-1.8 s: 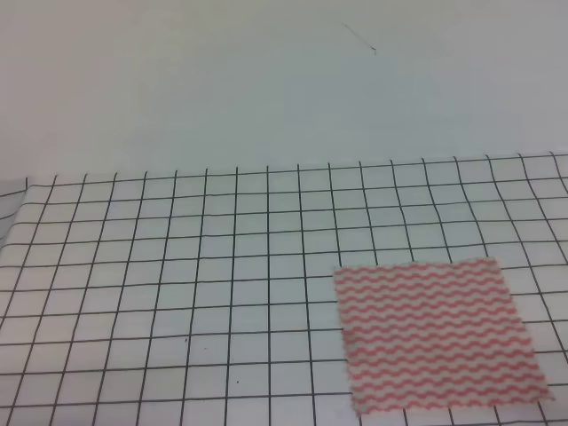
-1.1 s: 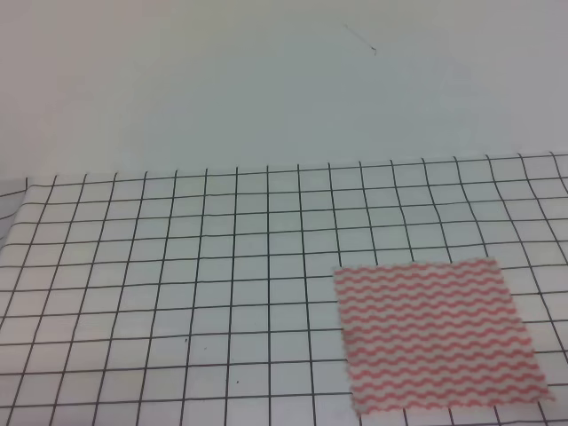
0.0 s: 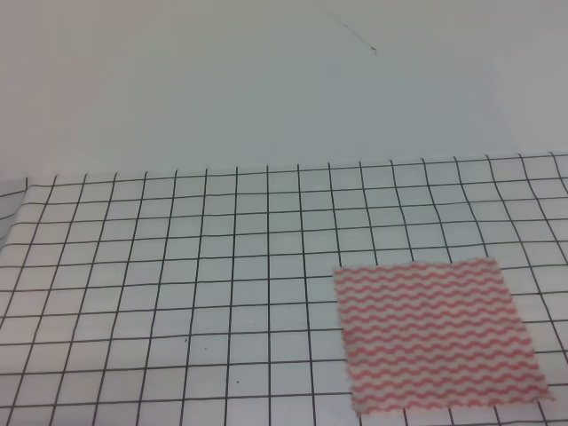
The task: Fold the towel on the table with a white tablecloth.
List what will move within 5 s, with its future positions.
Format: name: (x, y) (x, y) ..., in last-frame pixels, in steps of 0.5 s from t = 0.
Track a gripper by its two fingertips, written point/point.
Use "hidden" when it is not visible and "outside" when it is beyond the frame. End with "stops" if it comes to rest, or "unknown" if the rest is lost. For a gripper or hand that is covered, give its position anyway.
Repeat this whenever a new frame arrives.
robot's left gripper: outside outside outside outside (84, 320)/(84, 320) (131, 355)/(131, 355) (131, 355)/(131, 355) (134, 359)/(134, 359) (144, 371)/(144, 371) (148, 340)/(148, 340) (216, 367)/(216, 367)
robot's right gripper: outside outside outside outside outside outside outside outside outside (565, 392)/outside (555, 391)/outside

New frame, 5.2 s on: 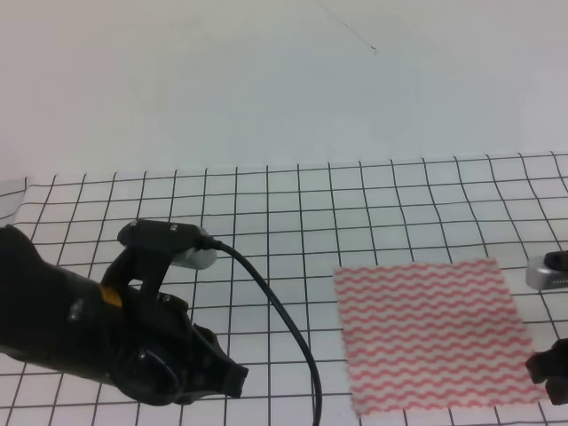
pink and white wavy striped towel: (438, 335) (438, 335) (438, 335) (438, 335) (438, 335) (437, 334) (434, 331) (425, 321) (421, 308) (423, 297) (424, 294)
robot's left gripper: (231, 376)/(231, 376) (241, 386)/(241, 386) (242, 394)/(243, 394) (243, 394)/(243, 394) (243, 392)/(244, 392) (243, 393)/(243, 393) (243, 393)/(244, 393) (243, 393)/(243, 393) (244, 374)/(244, 374) (243, 381)/(243, 381) (243, 383)/(243, 383)
robot's right gripper: (551, 397)/outside (530, 404)/outside (529, 397)/outside (522, 392)/outside (521, 394)/outside (521, 394)/outside (535, 394)/(549, 398) (533, 345)/(538, 346) (512, 292)/(516, 292) (493, 271)/(496, 272) (483, 263)/(510, 265)

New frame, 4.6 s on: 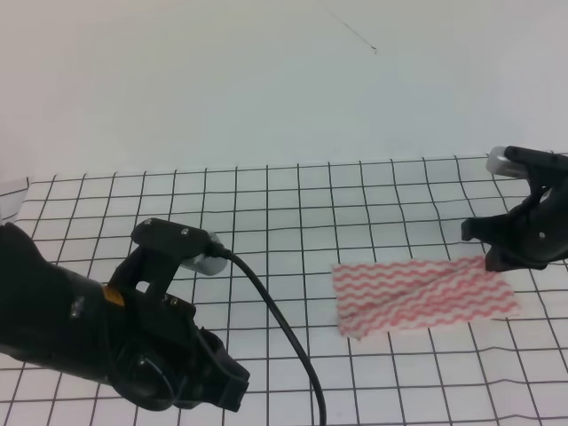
robot's left gripper: (243, 383)/(243, 383) (242, 383)/(243, 383) (216, 345)/(216, 345) (147, 322)/(147, 322) (149, 331)/(150, 331) stops
robot's right gripper: (492, 270)/(496, 270) (480, 258)/(515, 259) (460, 258)/(473, 245) (408, 293)/(408, 293) (382, 329)/(382, 329) (364, 320)/(364, 320) (347, 274)/(348, 271) (360, 297)/(361, 267) (357, 304)/(358, 288) (361, 286)/(361, 285) (358, 283)/(358, 271)

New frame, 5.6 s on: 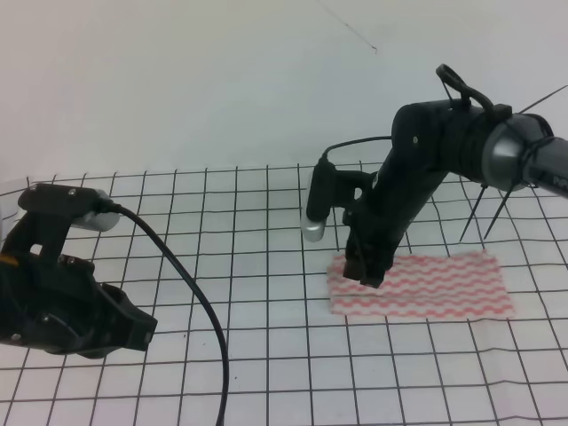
robot's left gripper: (151, 332)/(151, 332) (151, 332)/(151, 332) (151, 333)/(151, 333) (151, 334)/(151, 334) (151, 333)/(151, 333) (151, 333)/(151, 333) (152, 333)/(152, 333) (157, 329)/(157, 329) (157, 330)/(158, 330) (179, 318)/(179, 318) (233, 259)/(233, 259)
robot's right gripper: (346, 292)/(349, 251) (343, 287)/(344, 264) (350, 290)/(350, 278) (350, 272)/(350, 271) (354, 261)/(354, 261) (350, 269)/(350, 266) (356, 261)/(363, 233) (388, 238)/(391, 232) (397, 273)/(397, 273) (407, 226)/(407, 225) (461, 204)/(461, 204)

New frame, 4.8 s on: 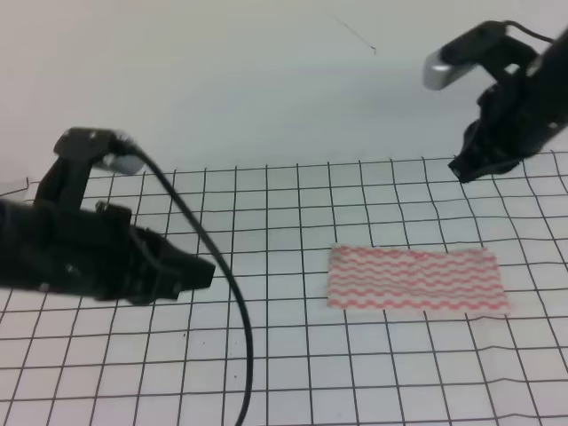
robot's left gripper: (211, 280)/(211, 280) (276, 243)/(276, 243) (331, 252)/(331, 252) (347, 287)/(347, 287) (347, 287)/(347, 287) (359, 306)/(360, 306) (341, 265)/(341, 266) (327, 220)/(327, 220) (312, 251)/(312, 251) (322, 259)/(322, 260) (323, 262)/(323, 262)
robot's right gripper: (442, 189)/(443, 189) (471, 254)/(471, 254) (484, 307)/(484, 307) (489, 316)/(489, 316) (490, 312)/(490, 312) (491, 312)/(491, 312) (509, 300)/(509, 300) (555, 307)/(559, 308) (522, 308)/(549, 318) (502, 294)/(550, 316) (492, 295)/(541, 321)

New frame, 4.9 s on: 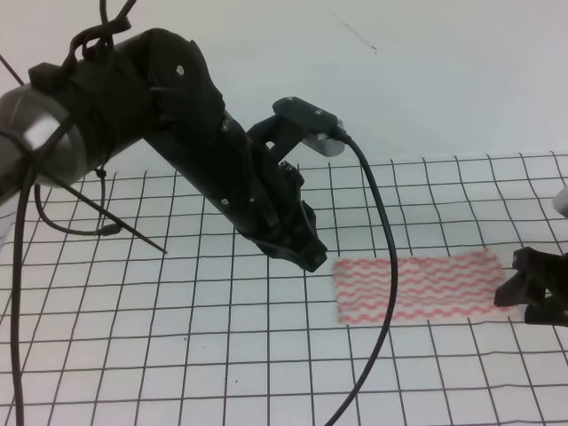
robot's right gripper: (493, 295)/(543, 321) (493, 293)/(537, 316) (493, 296)/(534, 316) (497, 301)/(540, 319) (494, 305)/(533, 322) (500, 304)/(518, 312) (503, 296)/(523, 304) (502, 292)/(541, 305) (498, 300)/(535, 312) (490, 296)/(525, 308) (494, 298)/(517, 305)

